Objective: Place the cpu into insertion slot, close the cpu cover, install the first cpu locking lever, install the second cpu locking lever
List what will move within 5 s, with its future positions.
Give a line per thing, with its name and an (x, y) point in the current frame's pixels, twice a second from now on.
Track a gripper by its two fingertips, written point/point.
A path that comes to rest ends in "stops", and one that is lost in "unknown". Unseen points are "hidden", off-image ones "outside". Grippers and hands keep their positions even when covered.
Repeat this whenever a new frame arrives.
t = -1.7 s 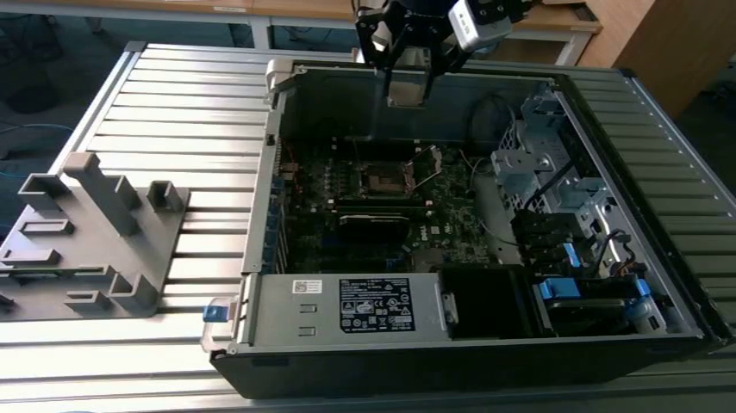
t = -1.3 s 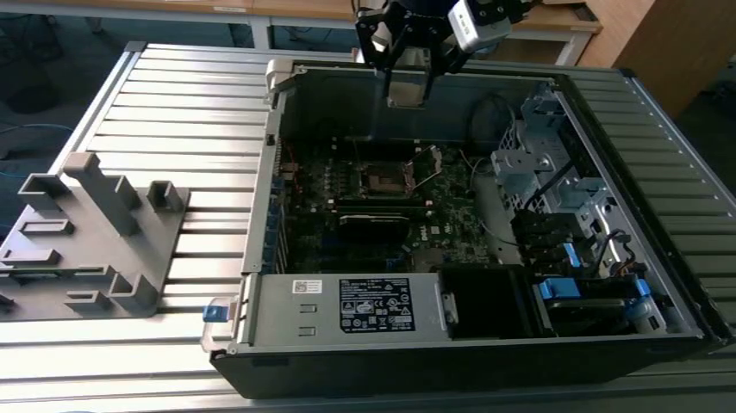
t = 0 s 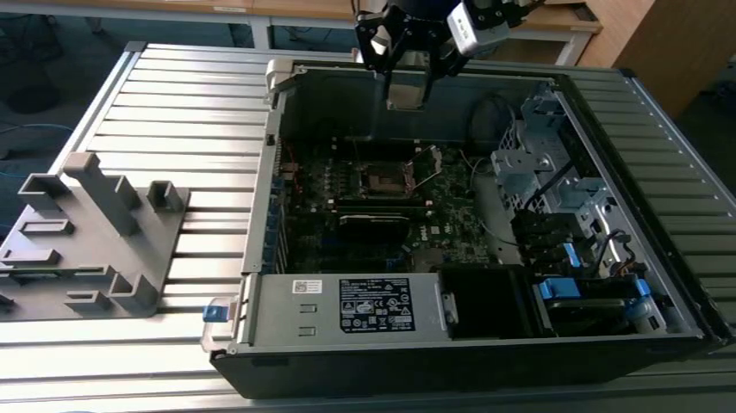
silver square CPU: (405, 98) (405, 98) (405, 99) (405, 100) (404, 102) (404, 103) (404, 104) (404, 105) (404, 106) (403, 110) (402, 114)
gripper: (420, 100)/(386, 97) (420, 100)/(386, 98) (420, 102)/(386, 99) (420, 102)/(386, 100) (420, 103)/(386, 101) (419, 105)/(385, 103) (419, 106)/(385, 104) (419, 106)/(385, 104) (419, 108)/(385, 106) (418, 112)/(385, 109) (417, 116)/(384, 114)

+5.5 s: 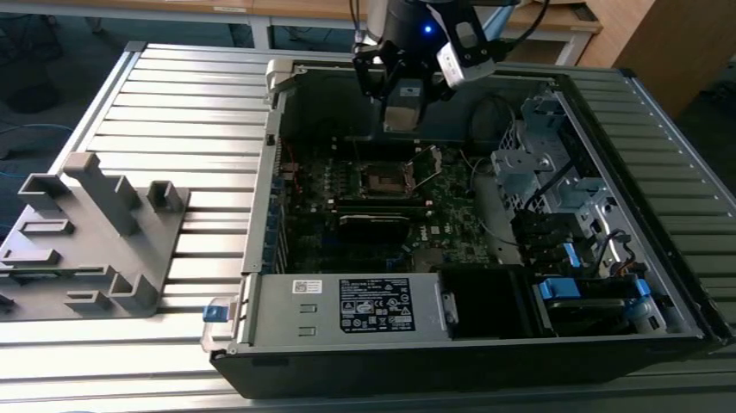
silver square CPU: (401, 119) (400, 124) (400, 127) (399, 130) (399, 133) (399, 135) stops
gripper: (415, 121)/(383, 119) (415, 126)/(383, 124) (414, 129)/(382, 128) (414, 130)/(382, 129) (413, 134)/(382, 133) (413, 136)/(382, 135) stops

